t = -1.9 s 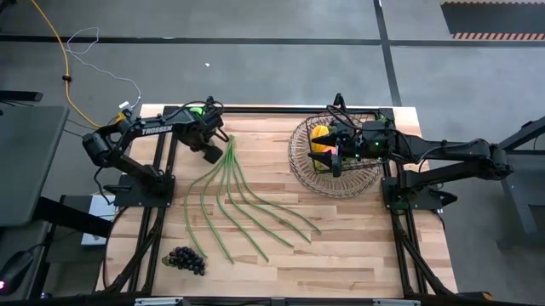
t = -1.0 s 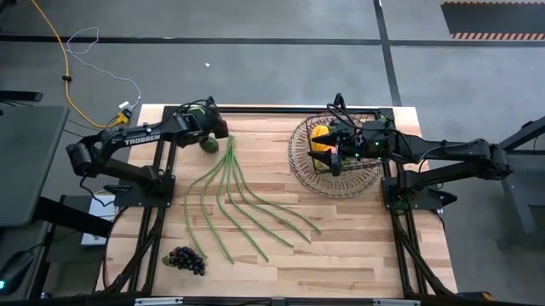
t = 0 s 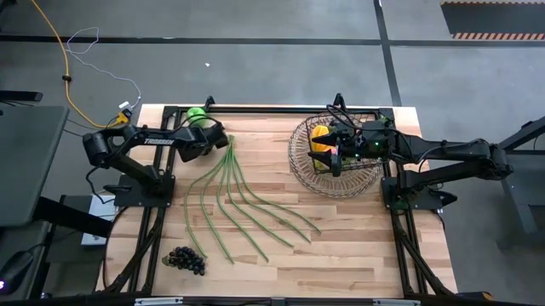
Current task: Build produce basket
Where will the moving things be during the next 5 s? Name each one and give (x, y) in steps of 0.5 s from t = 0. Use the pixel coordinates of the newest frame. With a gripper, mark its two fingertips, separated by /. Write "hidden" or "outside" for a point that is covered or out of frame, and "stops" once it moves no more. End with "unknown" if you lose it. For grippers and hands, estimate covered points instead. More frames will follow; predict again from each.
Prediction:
dark green avocado: hidden (221, 136) (230, 148) (246, 168) (257, 184) (263, 187) (266, 187) (267, 186) (268, 184) (268, 182) (268, 178)
robot's left gripper: (200, 150)/(215, 144) (201, 142)/(215, 140) (235, 140)/(237, 147) (243, 168)/(243, 178) (260, 188)/(260, 197) (266, 184)/(265, 192) (268, 189)/(267, 196) (268, 188)/(267, 196) (268, 187)/(268, 194) (268, 187)/(267, 195) (268, 177)/(267, 184)
robot's right gripper: (308, 153)/(311, 141) (308, 151)/(312, 139) (307, 150)/(311, 138) (291, 169)/(291, 152) (274, 185)/(271, 166) (273, 194)/(268, 176) (273, 195)/(268, 177) (273, 192)/(269, 174) (274, 191)/(271, 173) (274, 193)/(270, 167) (273, 190)/(270, 166)

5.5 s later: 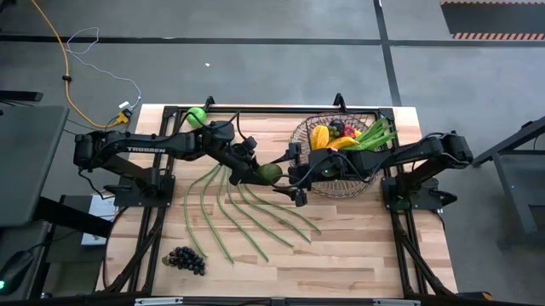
dark green avocado: (267, 174) (267, 174) (267, 174) (269, 176) (269, 176) (272, 172) (296, 158) (322, 144) (329, 147) (340, 148) (361, 147)
robot's left gripper: (268, 177)/(267, 184) (268, 177)/(267, 184) (268, 177)/(267, 184) (269, 182)/(267, 189) (270, 180)/(268, 187) (268, 173)/(266, 179) (264, 146)/(263, 152) (243, 119)/(250, 133) (243, 137)/(248, 154) stops
robot's right gripper: (273, 190)/(270, 165) (273, 190)/(270, 166) (274, 191)/(270, 166) (270, 187)/(268, 162) (270, 187)/(268, 165) (271, 183)/(269, 165) (292, 171)/(292, 153) (319, 155)/(323, 140) (332, 149)/(335, 136) (331, 156)/(332, 142) (353, 148)/(363, 138)

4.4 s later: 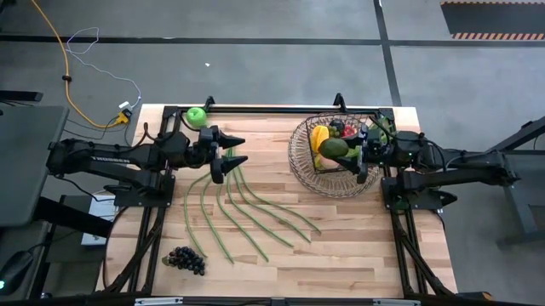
dark green avocado: (334, 149) (355, 148) (366, 151) (369, 153) stops
robot's left gripper: (245, 142)/(248, 158) (244, 138)/(248, 154) (243, 136)/(248, 152) (243, 136)/(248, 152) (243, 136)/(248, 152) (243, 137)/(248, 151) (236, 133)/(236, 147) (238, 144)/(237, 157) (206, 230)/(207, 245) (168, 252)/(170, 272) (168, 248)/(172, 267)
robot's right gripper: (331, 156)/(332, 142) (342, 142)/(351, 131) (363, 157)/(376, 151) (363, 155)/(377, 150) (362, 153)/(380, 148) (357, 140)/(377, 135) (322, 132)/(329, 119) (312, 145)/(315, 129) stops

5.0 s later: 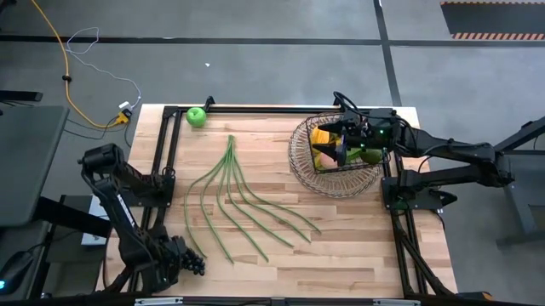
bunch of dark grapes: (185, 260) (188, 260) (195, 251) (223, 209) (249, 161) (257, 139) (260, 142) (263, 144) (280, 146) (319, 147) (329, 145)
robot's left gripper: (168, 248)/(172, 267) (174, 254)/(175, 255) (176, 256)/(176, 257) (210, 220)/(210, 220) (241, 163)/(241, 163) (251, 140)/(251, 140) (253, 142)/(254, 142) (254, 144)/(254, 145) (271, 149)/(271, 149) (310, 151)/(310, 151) (321, 136)/(321, 137)
robot's right gripper: (313, 145)/(317, 128) (312, 145)/(317, 129) (312, 145)/(317, 129) (312, 145)/(317, 130) (312, 139)/(315, 126) (306, 137)/(309, 124) (304, 139)/(307, 125) (304, 152)/(304, 130) (304, 149)/(305, 127) (309, 138)/(310, 116) (310, 137)/(310, 116)

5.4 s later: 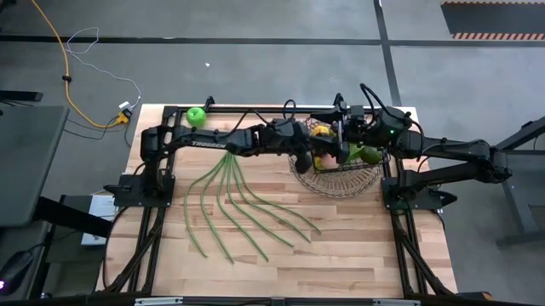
robot's left gripper: (318, 146)/(318, 146) (317, 146)/(318, 149) (315, 134)/(321, 145) (298, 107)/(305, 121) (261, 99)/(268, 113) (233, 131)/(235, 145) (229, 128)/(233, 141) (220, 134)/(233, 138) (224, 135)/(236, 138) (223, 143)/(235, 146) (227, 144)/(232, 145)

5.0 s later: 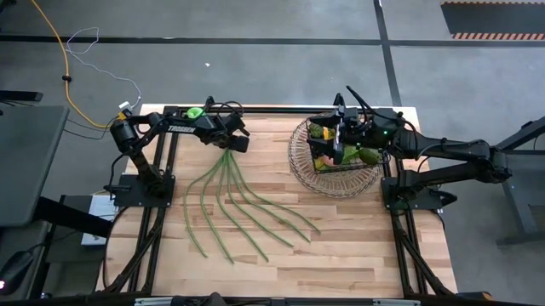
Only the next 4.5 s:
bundle of long green beans: (240, 202) (238, 199) (244, 173) (254, 156) (265, 140) (276, 122) (276, 125) (276, 119) (273, 112) (271, 105)
robot's left gripper: (227, 144)/(232, 145) (232, 141)/(233, 141) (244, 114)/(244, 114) (248, 100)/(249, 100) (266, 90)/(266, 91) (278, 84)/(278, 85) (277, 82)/(278, 83) (273, 73)/(274, 74) (268, 67)/(268, 68) (262, 60)/(262, 62)
robot's right gripper: (307, 139)/(310, 121) (307, 139)/(309, 121) (307, 139)/(309, 121) (304, 140)/(307, 121) (282, 149)/(288, 130) (271, 150)/(277, 132) (271, 143)/(279, 125) (266, 160)/(270, 143) (264, 168)/(268, 150) (264, 169)/(268, 151)

